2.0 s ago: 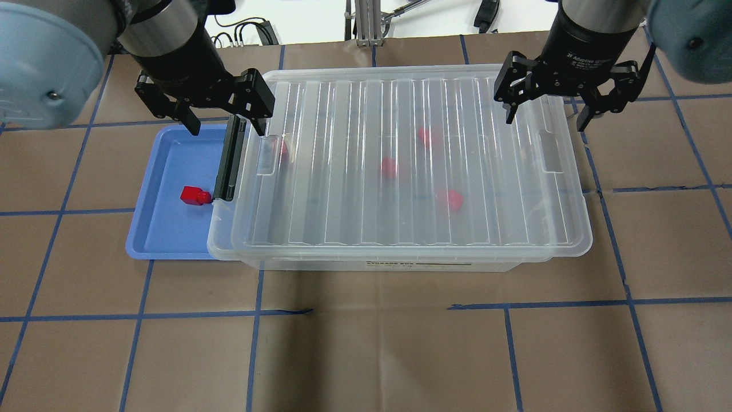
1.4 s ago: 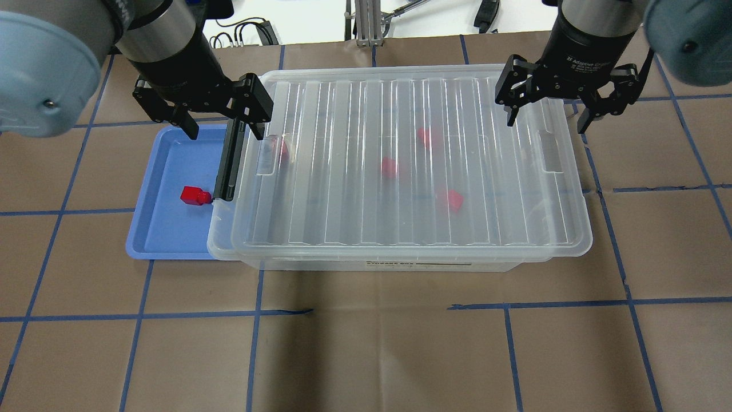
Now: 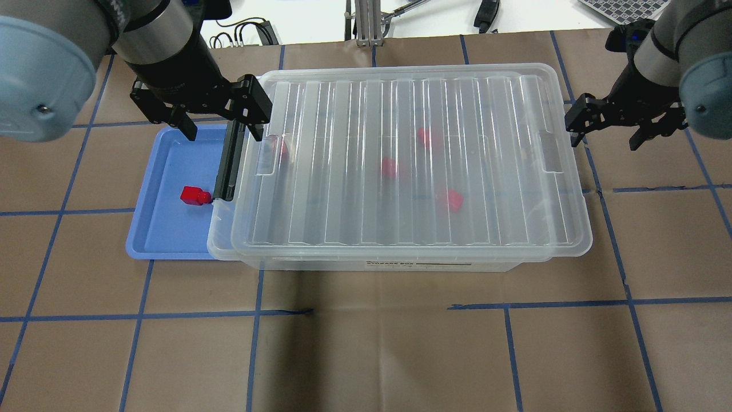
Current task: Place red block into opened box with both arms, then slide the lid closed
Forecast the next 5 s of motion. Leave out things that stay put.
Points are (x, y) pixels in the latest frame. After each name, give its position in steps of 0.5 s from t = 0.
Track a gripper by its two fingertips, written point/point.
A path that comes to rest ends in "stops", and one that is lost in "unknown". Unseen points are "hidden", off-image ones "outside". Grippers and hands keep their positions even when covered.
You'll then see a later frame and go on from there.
clear plastic lid: (411, 160) (411, 160) (411, 160) (412, 160) (415, 160) (430, 160) (446, 161) (463, 161) (472, 161) (488, 162) (499, 162)
robot's left gripper: (198, 135)/(258, 135) (198, 136)/(258, 135) (198, 135)/(258, 135) (197, 135)/(257, 135) (163, 123)/(222, 123) (132, 122)/(178, 141) (145, 125)/(163, 161) (150, 132)/(151, 172) (172, 142)/(164, 180) (192, 158)/(182, 192) (199, 173)/(188, 204)
robot's right gripper: (576, 141)/(630, 144) (565, 158)/(616, 160) (563, 166)/(612, 165) (564, 170)/(613, 166) (567, 169)/(616, 164) (581, 169)/(630, 164) (596, 170)/(646, 165) (612, 172)/(661, 168) (622, 173)/(672, 168) (639, 174)/(690, 169) (651, 175)/(702, 169)

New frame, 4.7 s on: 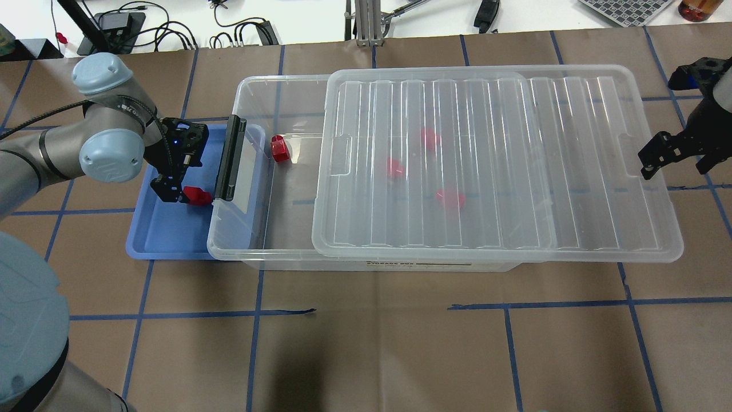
clear plastic lid: (495, 162) (502, 162) (506, 161) (509, 161) (517, 161) (524, 160) stops
red block: (196, 196) (196, 196) (195, 189) (188, 176) (184, 153) (221, 138) (261, 145) (286, 161) (298, 179) (302, 190) (303, 193)
robot's left gripper: (197, 166)/(186, 199) (198, 177)/(188, 204) (195, 182)/(190, 197) (189, 171)/(184, 183) (174, 150)/(169, 164) (215, 126)/(212, 142) (259, 137)/(258, 152) (283, 152)/(281, 166) (294, 172)/(292, 185) (298, 183)/(297, 196) (300, 183)/(299, 196)
robot's right gripper: (647, 175)/(698, 170) (654, 173)/(706, 166) (659, 173)/(709, 163) (661, 171)/(710, 158) (668, 171)/(716, 158) (675, 169)/(724, 155) (703, 141)/outside (721, 120)/outside (692, 120)/outside (598, 117)/(662, 123) (535, 118)/(598, 130)

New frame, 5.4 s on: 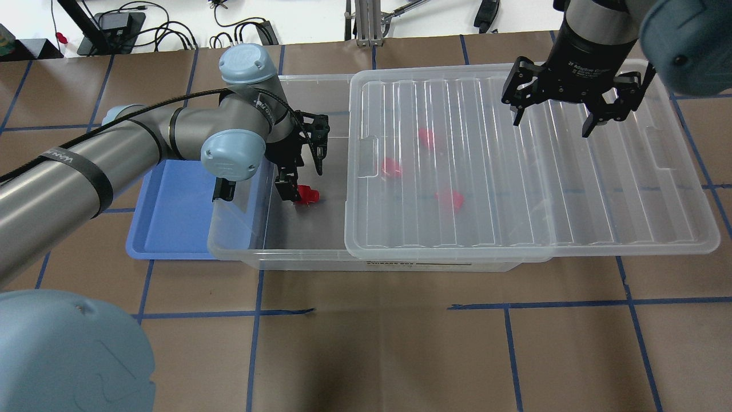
robot's left gripper: (299, 165)/(297, 197) (290, 140)/(288, 175) (278, 107)/(276, 144) (255, 109)/(254, 151) (224, 108)/(247, 146) (188, 103)/(241, 120) (169, 110)/(232, 106) (165, 115)/(226, 113) stops
robot's right gripper: (519, 122)/(581, 133) (515, 123)/(577, 132) (516, 122)/(578, 131) (537, 118)/(599, 123) (637, 109)/(702, 109) (715, 119)/outside (728, 135)/outside (718, 159)/outside (710, 171)/outside (703, 176)/outside (693, 179)/outside

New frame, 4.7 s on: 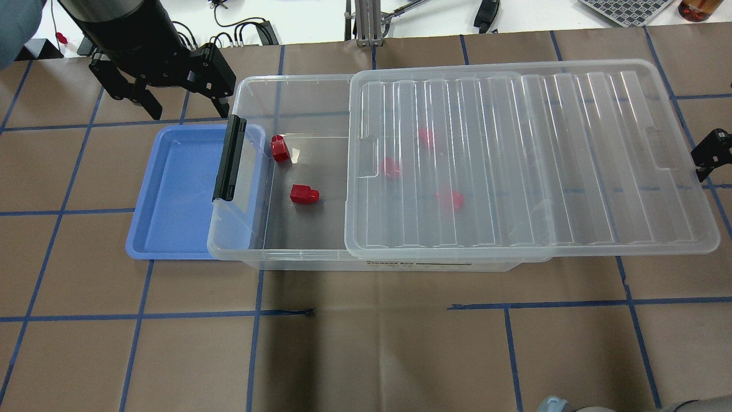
clear plastic lid: (527, 159) (518, 159) (507, 159) (492, 159) (478, 158) (467, 158) (454, 158) (437, 158) (421, 158) (413, 158) (407, 158)
robot's right gripper: (700, 178)/outside (688, 180)/outside (677, 182)/(731, 186) (662, 180)/(715, 182) (649, 178)/(701, 178) (637, 176)/(688, 175) (625, 175)/(675, 172) (608, 173)/(657, 169) (593, 171)/(641, 168) (582, 171)/(631, 168) (576, 170)/(624, 167)

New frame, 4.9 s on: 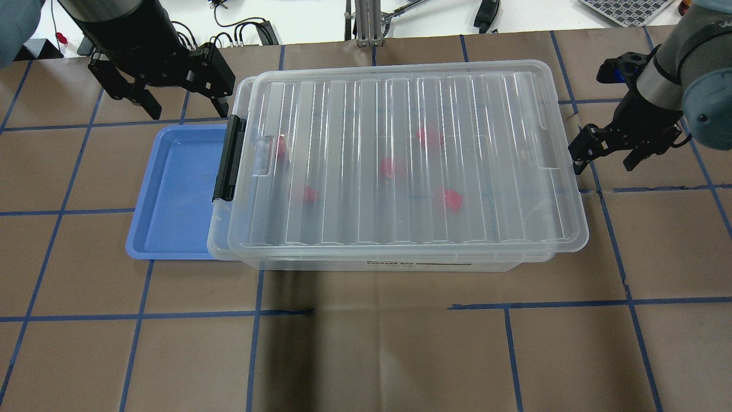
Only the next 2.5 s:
robot's right gripper: (577, 170)/(624, 167) (581, 157)/(630, 153) (600, 112)/(657, 111) (538, 98)/(600, 103) (506, 104)/(570, 110) (507, 108)/(571, 114)

